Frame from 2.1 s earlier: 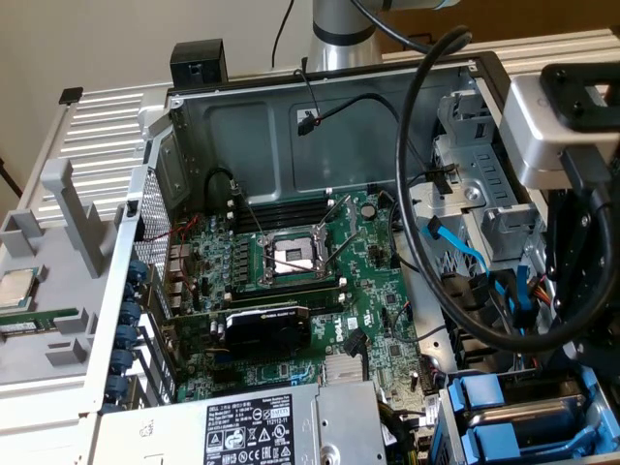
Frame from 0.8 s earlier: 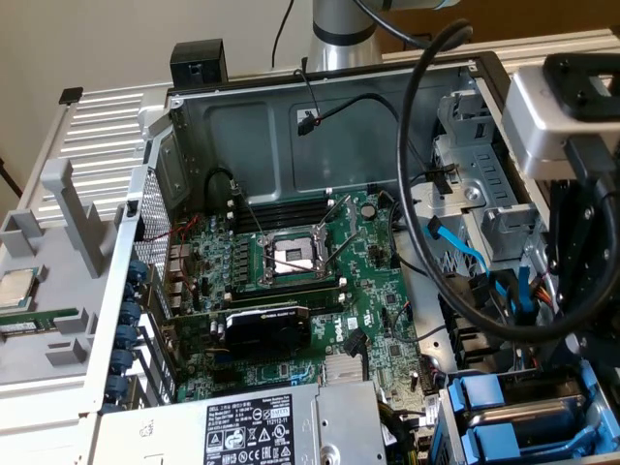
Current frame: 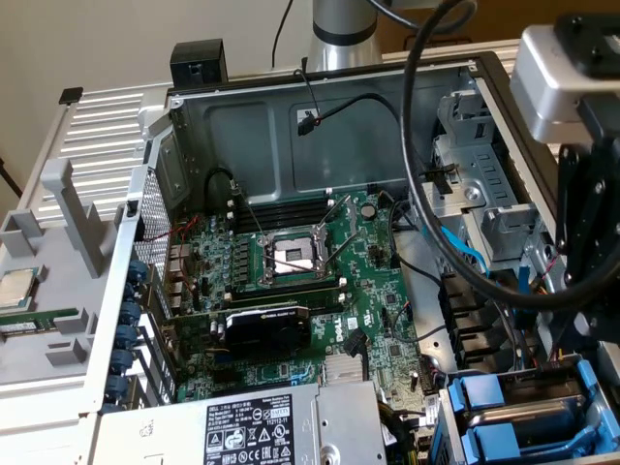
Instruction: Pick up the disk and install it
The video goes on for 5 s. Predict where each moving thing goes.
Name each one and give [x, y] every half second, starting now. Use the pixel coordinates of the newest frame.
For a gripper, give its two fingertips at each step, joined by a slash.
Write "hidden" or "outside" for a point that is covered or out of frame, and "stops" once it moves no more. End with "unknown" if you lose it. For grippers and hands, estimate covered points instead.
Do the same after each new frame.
black two-finger gripper: [558, 342]/[562, 349] [563, 327]/[567, 335] [568, 313]/[572, 321] [573, 298]/[577, 307] [575, 290]/[580, 298] [575, 290]/[580, 298] [575, 290]/[580, 298] [575, 290]/[580, 298] [571, 277]/[585, 308] [567, 269]/[587, 316] [566, 269]/[585, 317]

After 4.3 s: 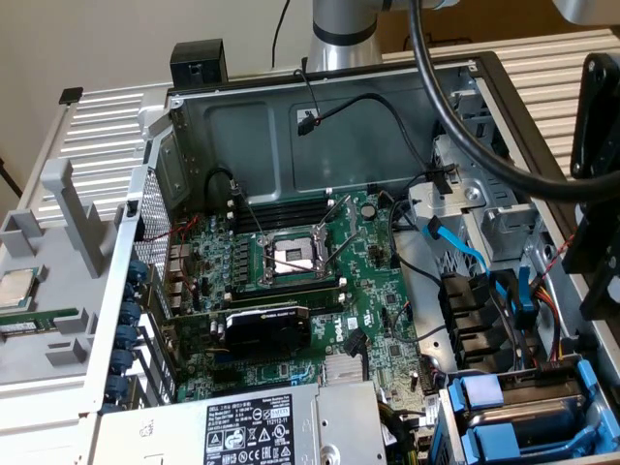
black two-finger gripper: [568, 268]/[588, 316] [566, 269]/[586, 316] [561, 270]/[579, 317] [547, 271]/[565, 316] [534, 273]/[550, 316] [521, 274]/[536, 316] [515, 281]/[528, 323] [511, 287]/[524, 328] [509, 290]/[522, 332] stops

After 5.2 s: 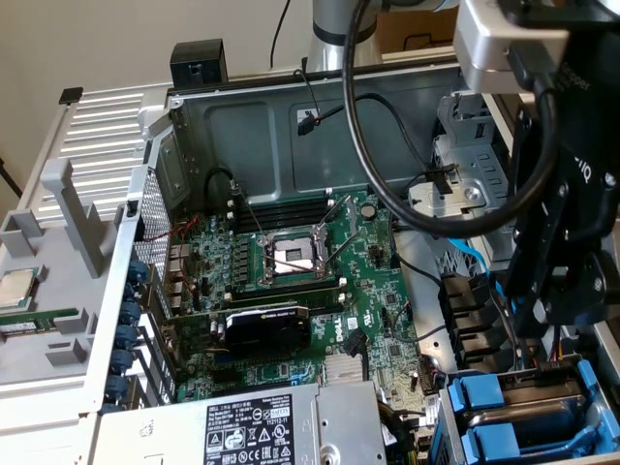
black drive connector with blue cable: [516, 296] [516, 296] [517, 298] [518, 301] [519, 304] [520, 306] [520, 306] [519, 307] [516, 308] [513, 309] [511, 310]
black two-finger gripper: [509, 293]/[521, 335] [509, 293]/[522, 336] [510, 296]/[522, 335] [511, 301]/[521, 332] [512, 307]/[520, 329] [512, 310]/[519, 327] [512, 310]/[519, 327] [511, 311]/[518, 328] [508, 311]/[515, 329] [504, 313]/[511, 330] [503, 314]/[510, 331]

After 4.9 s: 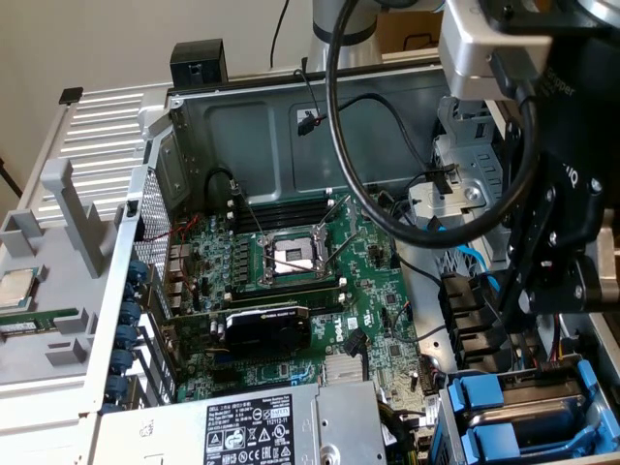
black drive connector with blue cable: [511, 310] [511, 310] [510, 310] [506, 312] [502, 313] [498, 314] [504, 320] [510, 325] [519, 330] [524, 337] [527, 346]
black two-finger gripper: [503, 314]/[510, 331] [503, 314]/[510, 331] [501, 314]/[508, 332] [496, 315]/[503, 333] [491, 317]/[498, 334] [486, 318]/[493, 335] [494, 325]/[501, 342] [502, 332]/[509, 350] [512, 337]/[519, 354] [518, 342]/[525, 360] [520, 351]/[527, 368]

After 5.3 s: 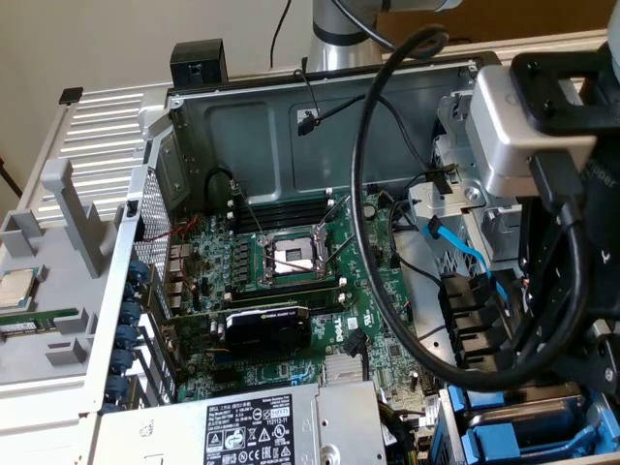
black drive connector with blue cable: [527, 351] [529, 356] [530, 360] [529, 363] stops
black two-finger gripper: [520, 356]/[527, 373] [522, 360]/[529, 377] [522, 363]/[529, 381] [521, 366]/[528, 384] stops

